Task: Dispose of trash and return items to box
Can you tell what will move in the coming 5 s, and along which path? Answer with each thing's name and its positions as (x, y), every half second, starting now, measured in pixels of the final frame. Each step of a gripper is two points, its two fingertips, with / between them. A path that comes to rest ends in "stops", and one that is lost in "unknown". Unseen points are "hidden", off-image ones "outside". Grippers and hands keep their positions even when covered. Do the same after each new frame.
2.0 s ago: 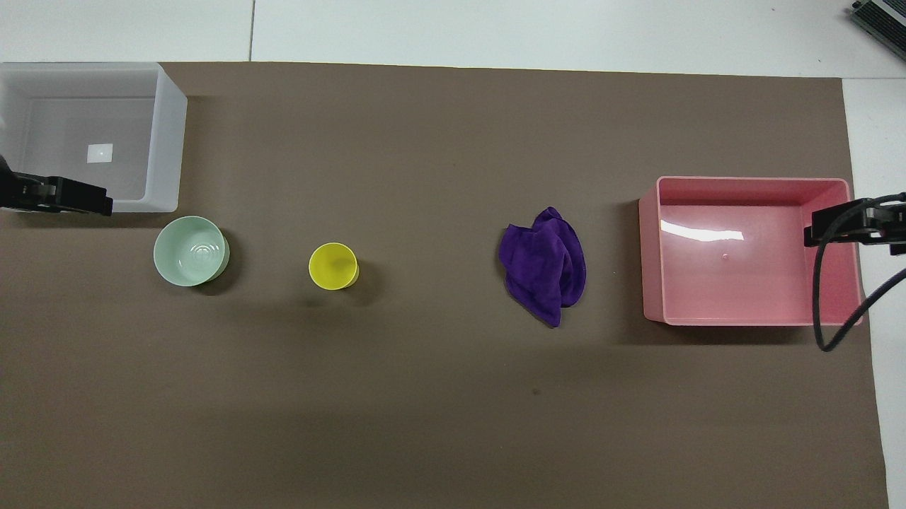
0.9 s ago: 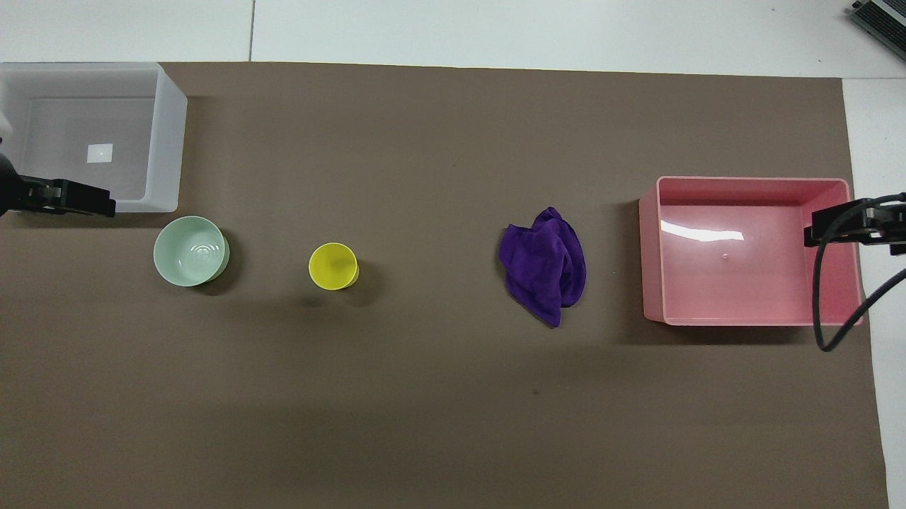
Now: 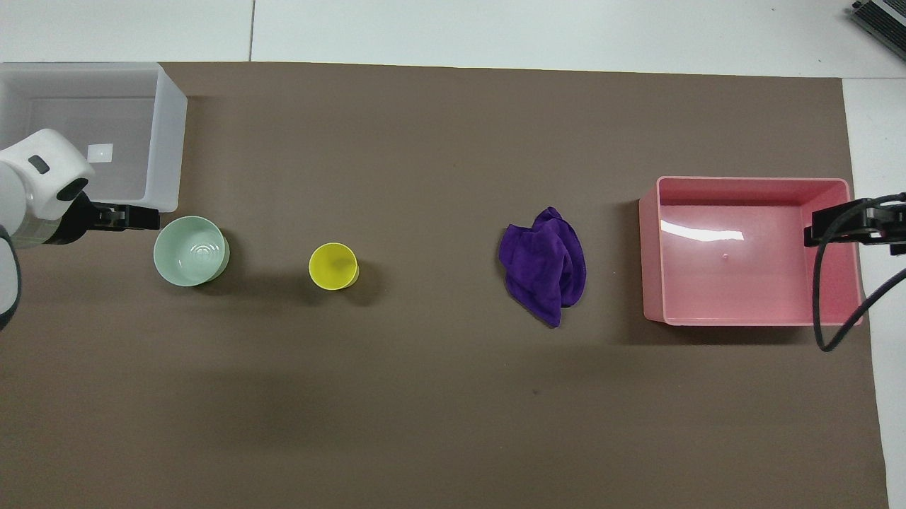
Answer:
pale green bowl: (191, 252) (191, 252) (191, 252) (174, 223) (126, 173) (83, 134) (79, 129) (97, 143) (91, 147) (89, 149) hidden
purple cloth: (544, 266) (544, 266) (544, 266) (544, 266) (544, 266) (544, 266) (544, 266) (545, 264) (553, 259) (603, 246) (714, 235)
robot's left gripper: (173, 227)/(120, 228) (196, 241)/(147, 242) (198, 249)/(167, 250) (162, 225)/(160, 226) (110, 182)/(108, 183) (63, 136)/(61, 136) (60, 133)/(59, 133) (82, 153)/(80, 153) (80, 150)/(60, 154) (96, 125)/(54, 130) (191, 168)/(136, 166)
robot's right gripper: (895, 245)/(812, 238) (892, 245)/(809, 238) (857, 246)/(782, 241) (747, 233)/(680, 232) (659, 227)/(601, 231) (604, 238)/(554, 244) (580, 253)/(533, 261) (567, 266)/(549, 269) (575, 253)/(572, 253) (664, 229)/(660, 229) (764, 220)/(761, 220)

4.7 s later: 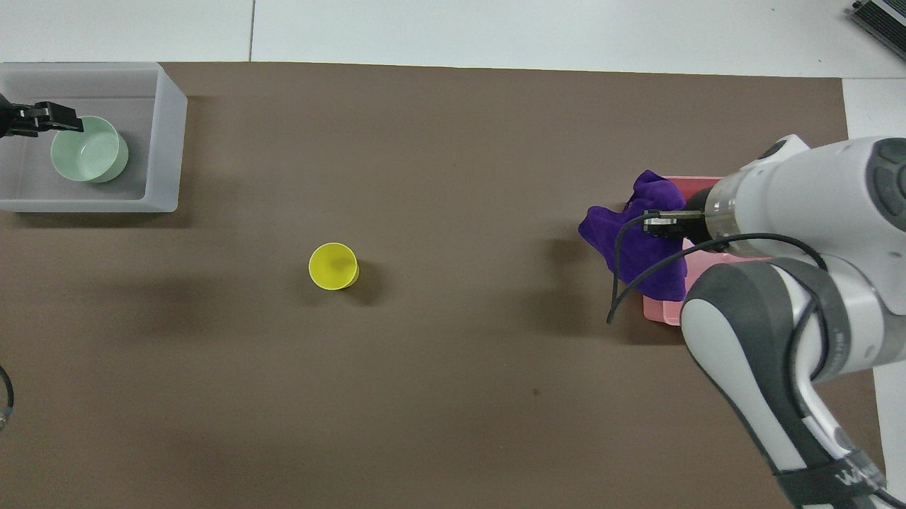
yellow cup: (334, 266) (334, 266) (334, 266) (334, 266) (332, 263) (258, 231) (170, 194) (118, 165) (70, 149) (70, 155) (82, 161)
purple cloth: (641, 239) (780, 231) (771, 241) (743, 253) (727, 258) stops
robot's left gripper: (129, 134)/(76, 135) (264, 196)/(209, 196) (332, 243)/(280, 242) (337, 263)/(302, 262) (321, 255)/(319, 255) (256, 232)/(254, 232) (138, 183)/(136, 184) (68, 146)/(66, 146) (48, 149)/(47, 149) (63, 152)/(62, 152) (82, 162)/(69, 164)
robot's right gripper: (711, 224)/(707, 224) (808, 223)/(805, 223) (797, 239)/(794, 239) (759, 254)/(756, 254) (763, 255)/(733, 255) (767, 242)/(713, 241) (780, 240)/(721, 234) (855, 241)/(783, 234) outside/(832, 244) stops

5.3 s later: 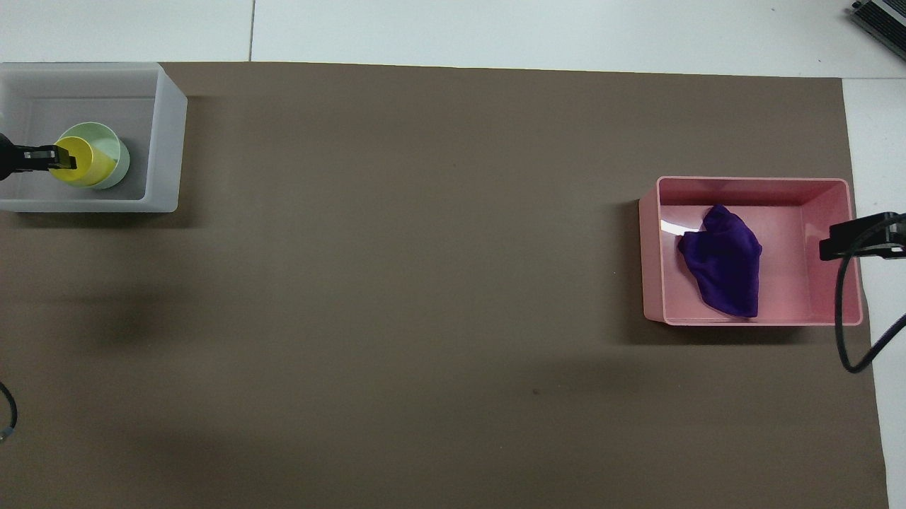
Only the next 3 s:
robot's left gripper: (85, 156)/(48, 160) (118, 165)/(61, 161) (179, 218)/(116, 207) (166, 216)/(95, 203) (159, 218)/(89, 207) (153, 214)/(81, 203) (124, 219)/(49, 210)

